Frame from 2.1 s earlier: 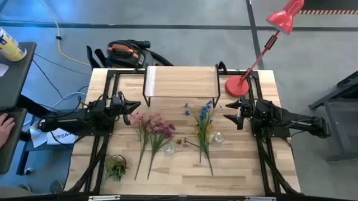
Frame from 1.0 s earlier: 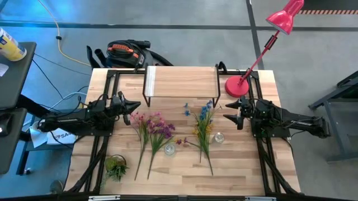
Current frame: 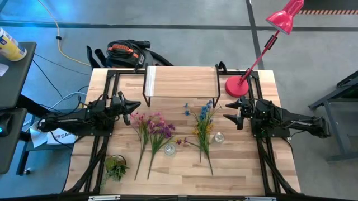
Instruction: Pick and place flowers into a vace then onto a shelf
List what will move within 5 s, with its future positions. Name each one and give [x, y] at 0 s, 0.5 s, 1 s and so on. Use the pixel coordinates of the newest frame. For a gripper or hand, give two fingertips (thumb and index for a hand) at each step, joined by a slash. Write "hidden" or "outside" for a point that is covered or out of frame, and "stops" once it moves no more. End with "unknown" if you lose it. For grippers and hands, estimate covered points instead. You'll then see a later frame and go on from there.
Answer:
robot's left gripper: [141, 102]/[141, 104] [141, 102]/[141, 104] [140, 102]/[141, 103] [139, 98]/[139, 98] [137, 95]/[137, 94] [136, 94]/[136, 94] [133, 90]/[133, 90] [133, 89]/[133, 89] [130, 86]/[130, 86] [139, 99]/[140, 100] [134, 133]/[142, 136]
robot's right gripper: [223, 115]/[225, 106] [223, 115]/[225, 106] [223, 115]/[225, 106] [223, 115]/[225, 106] [224, 108]/[226, 100] [229, 94]/[229, 92] [230, 92]/[230, 92] [229, 93]/[229, 93] [229, 93]/[230, 93] [227, 96]/[229, 97] [226, 98]/[229, 99]

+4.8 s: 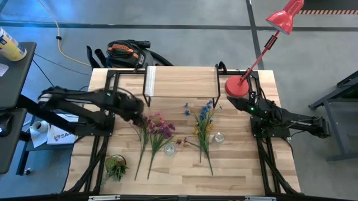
pink flower stem: [142, 135] [142, 135] [142, 134] [143, 133] [145, 129] [149, 120] [156, 104] [166, 92] [164, 110] [164, 123] [167, 121]
purple flower stem: [159, 140] [159, 140] [159, 140] [159, 140] [160, 139] [161, 136] [162, 132] [163, 129] stops
robot's left gripper: [135, 120]/[141, 123] [133, 148]/[141, 149] [138, 150]/[147, 151] [142, 144]/[147, 146] [144, 142]/[144, 142] [145, 131]/[145, 131] [157, 110]/[157, 110] [169, 107]/[169, 107] [165, 124]/[165, 124] [169, 136]/[169, 136] [171, 132]/[171, 132]
robot's right gripper: [227, 97]/[229, 98] [226, 99]/[229, 100] [226, 100]/[229, 100] [224, 103]/[227, 103] [223, 104]/[227, 104] [224, 103]/[227, 103] [224, 104]/[228, 102] [223, 107]/[226, 105] [222, 112]/[224, 111] [222, 114]/[224, 113] [222, 115]/[224, 114]

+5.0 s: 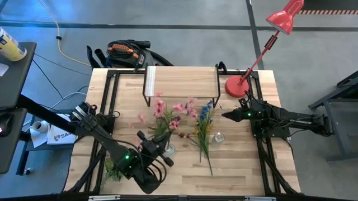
pink flower stem: [167, 121] [169, 124] [169, 125] [169, 125] [169, 126] [166, 125] [168, 124] [169, 128] [172, 132] [171, 129] [170, 127]
robot's left gripper: [171, 132]/[171, 132] [175, 136]/[175, 136] [176, 135]/[176, 135] [174, 136]/[174, 137] [173, 137]/[173, 137] [172, 136]/[172, 136] [173, 135]/[173, 135] [172, 140]/[172, 141] [172, 145]/[172, 145] [171, 142]/[171, 142] [172, 140]/[172, 140]

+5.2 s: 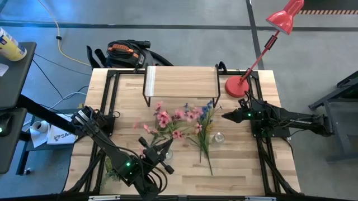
pink flower stem: [170, 127] [174, 130] [180, 135] [180, 136] [179, 137] [178, 138] [184, 143] [185, 143] stops
robot's left gripper: [172, 140]/[172, 140] [174, 143]/[174, 143] [176, 148]/[177, 148] [175, 151]/[176, 153] [167, 153]/[171, 158] [148, 147]/[154, 151] [147, 144]/[152, 146] [150, 136]/[155, 139] [154, 136]/[158, 139] [154, 137]/[157, 140] [159, 137]/[159, 137]

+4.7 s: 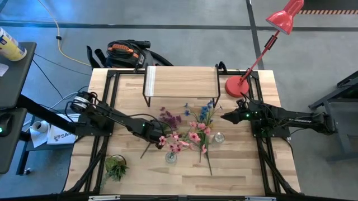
purple flower stem: [163, 128] [157, 120] [156, 114] [144, 137] [154, 150] [164, 163] [174, 176] [169, 166] [169, 158] [173, 152] [174, 150]
passer-by's hand: outside outside outside outside outside outside [317, 25]/[313, 25] [320, 61]/[314, 59] outside outside outside
robot's left gripper: [154, 138]/[154, 138] [153, 132]/[153, 132] [158, 128]/[158, 129] [148, 143]/[149, 144] [175, 172]/[175, 174] [178, 200]/[178, 200] [180, 168]/[180, 170] [170, 161]/[170, 162] [172, 154]/[173, 155] [173, 152]/[174, 152] [173, 151]/[173, 152]

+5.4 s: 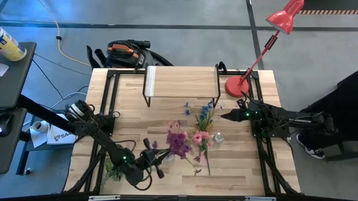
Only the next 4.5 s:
pink flower stem: [187, 141] [186, 145] [186, 149] [185, 152] [185, 152] [185, 152] [185, 152] [184, 153] [182, 153] [182, 150]
purple flower stem: [175, 148] [174, 149] [172, 151] [171, 152] [171, 152] [171, 152] [171, 152] [171, 152] [170, 152] [168, 153]
robot's left gripper: [171, 149]/[171, 151] [171, 153]/[172, 154] [170, 158]/[171, 160] stops
robot's right gripper: [221, 116]/[224, 117] [221, 115]/[224, 116] [221, 117]/[224, 118] [218, 122]/[217, 120] [214, 138]/[214, 131] [211, 146]/[210, 138] [204, 163]/[202, 154] [193, 177]/[190, 166] [177, 172]/[176, 160] [171, 167]/[171, 155]

